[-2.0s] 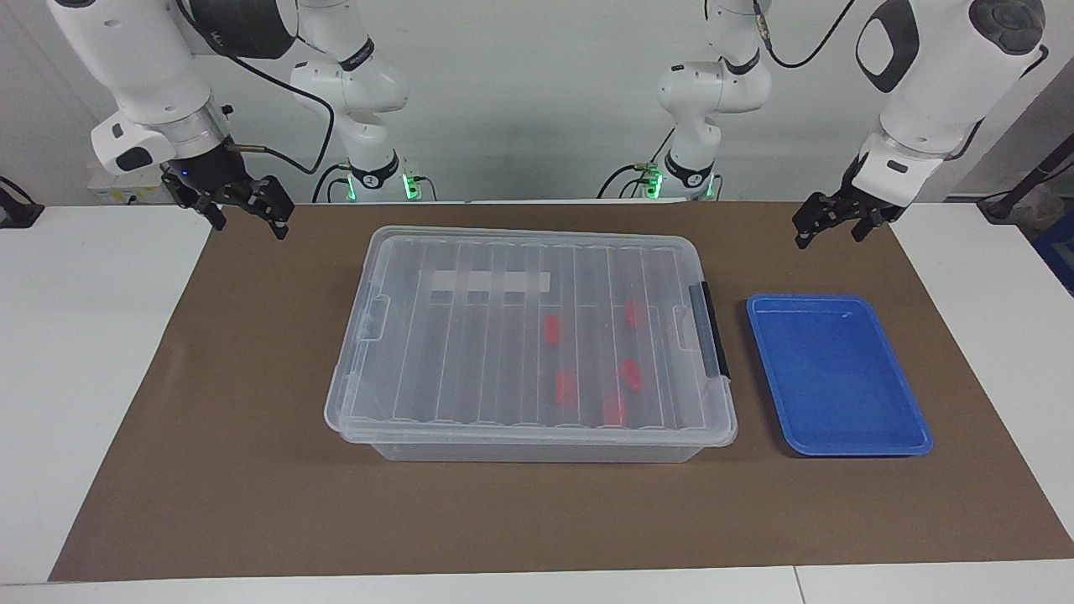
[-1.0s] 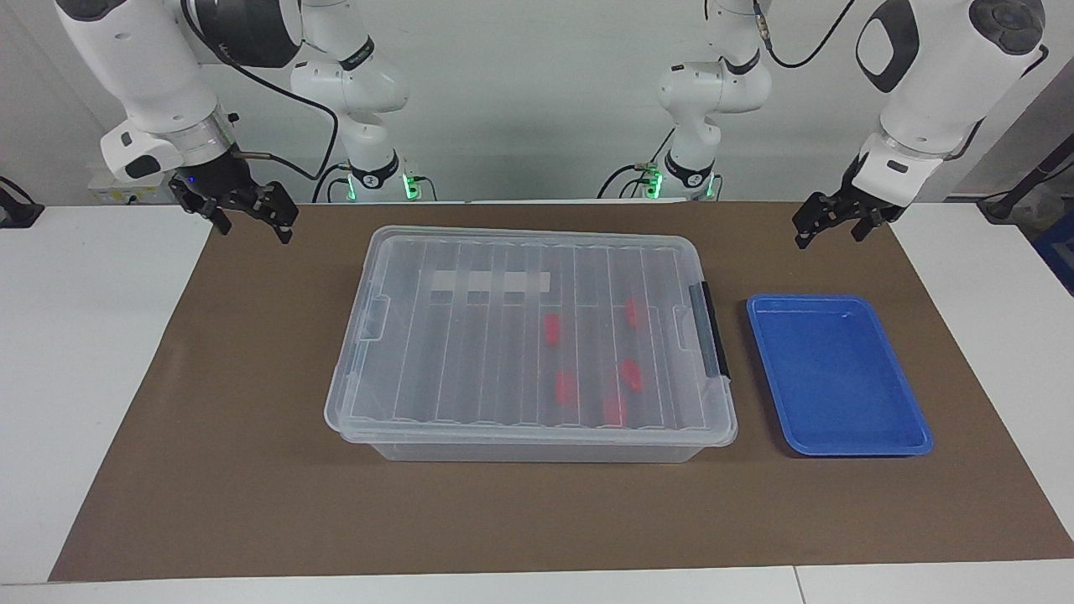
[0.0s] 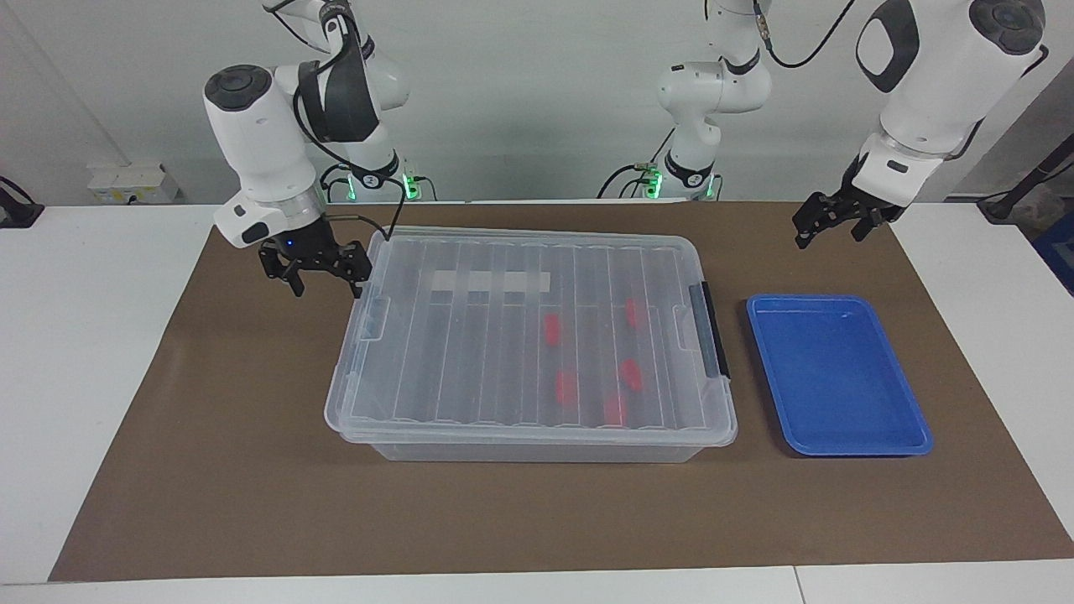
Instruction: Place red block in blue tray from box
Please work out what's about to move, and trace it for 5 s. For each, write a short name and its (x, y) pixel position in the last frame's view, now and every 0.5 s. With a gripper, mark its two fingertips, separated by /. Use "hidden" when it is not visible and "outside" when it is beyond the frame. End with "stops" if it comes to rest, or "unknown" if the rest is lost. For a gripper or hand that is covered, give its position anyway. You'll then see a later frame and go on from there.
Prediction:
clear plastic lid: (532, 331) (529, 329) (487, 329) (418, 328) (383, 326) stops
robot's left gripper: (805, 243)/(858, 235) (805, 243)/(858, 235) (805, 243)/(858, 235) (805, 243)/(858, 235) (805, 241)/(858, 233) (807, 238)/(862, 233) (813, 244)/(865, 235) (689, 285)/(729, 266) (639, 350)/(668, 329) (622, 367)/(653, 347) (630, 385)/(662, 369)
robot's right gripper: (300, 290)/(354, 293) (319, 300)/(370, 301) (279, 296)/(330, 299) (217, 291)/(267, 295) (186, 286)/(236, 290) (180, 287)/(232, 291) (187, 271)/(241, 276) (206, 234)/(266, 246) (212, 230)/(268, 246) (224, 227)/(279, 243) (226, 222)/(283, 234)

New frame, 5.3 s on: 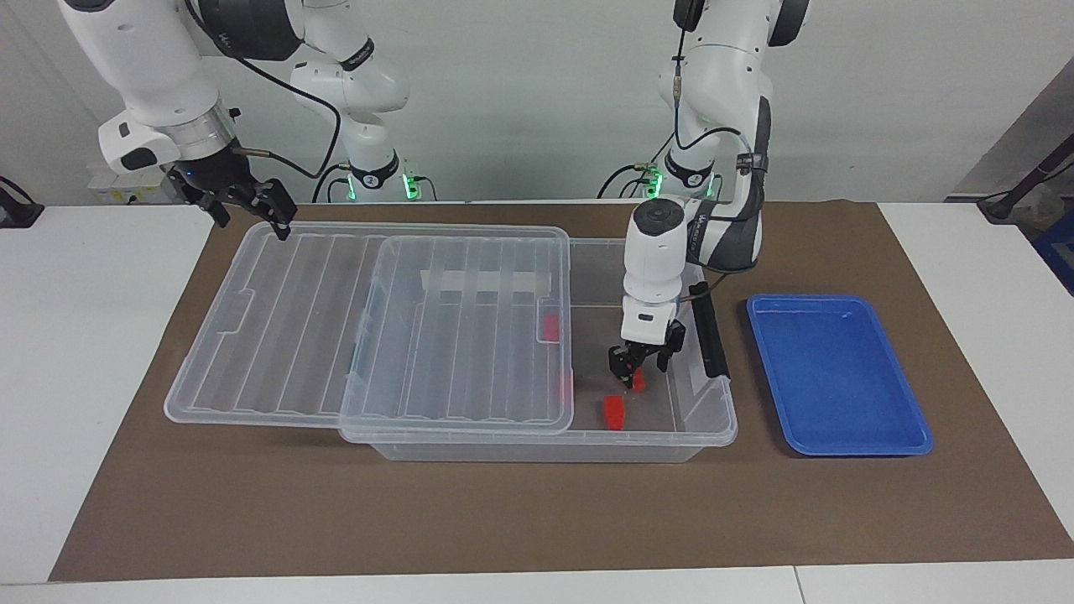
red block: (634, 376) (639, 375) (642, 371) (665, 345) (773, 289) (869, 311) (843, 345) (831, 360) (824, 362) stops
robot's left gripper: (634, 386)/(657, 375) (630, 389)/(651, 378) (636, 384)/(650, 377) (657, 337)/(671, 326) (773, 292)/(792, 286) (859, 322)/(879, 321) (835, 350)/(853, 350) (823, 365)/(840, 365) (810, 368)/(840, 367) (812, 351)/(860, 351) (831, 297)/(882, 299)
robot's right gripper: (226, 224)/(283, 235) (225, 225)/(282, 236) (226, 225)/(283, 235) (226, 225)/(283, 235) (226, 225)/(283, 235) (226, 225)/(283, 235) (226, 225)/(283, 235) (226, 225)/(283, 235) (226, 225)/(283, 235) (226, 226)/(283, 236) (195, 259)/(226, 268)

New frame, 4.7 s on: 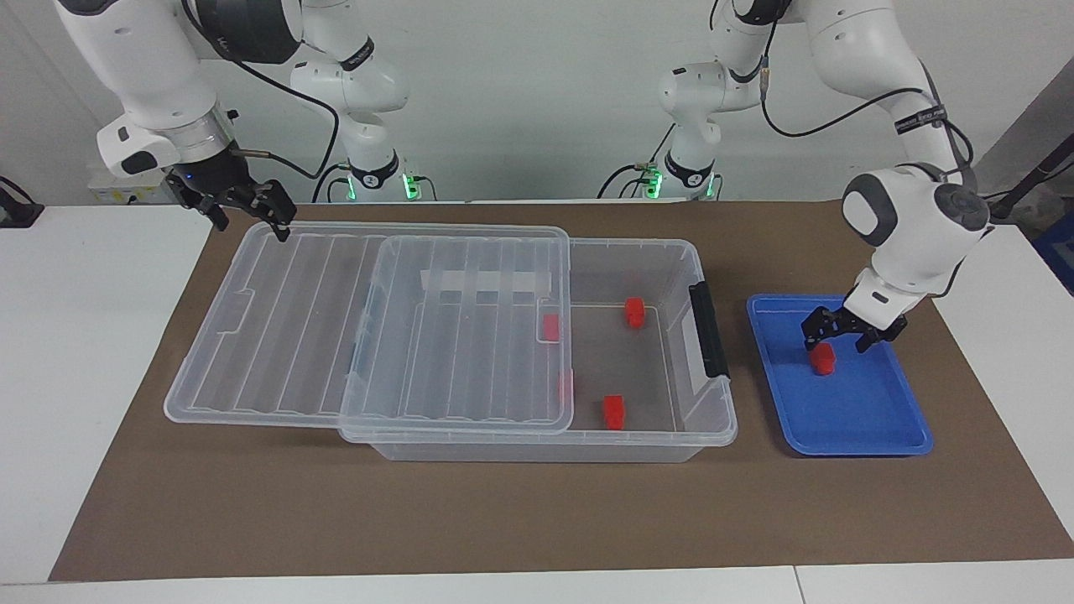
clear plastic lid: (376, 325) (376, 325) (376, 325) (384, 326) (424, 328) (492, 331) (532, 332) stops
robot's left gripper: (822, 325)/(872, 326) (833, 288)/(885, 288) (810, 277)/(862, 274) (804, 246)/(857, 244) (785, 248)/(838, 247) (788, 248)/(841, 246) (787, 244)/(840, 241) (786, 242)/(837, 237) (796, 242)/(850, 237) stops
robot's right gripper: (218, 232)/(272, 242) (190, 273)/(204, 277) (197, 290)/(198, 290) (208, 296)/(209, 296) (252, 302)/(252, 302) (319, 302)/(319, 302) (361, 296)/(362, 296) (330, 293)/(341, 293) (225, 259)/(279, 266) (210, 219)/(267, 231) (235, 225)/(293, 235)

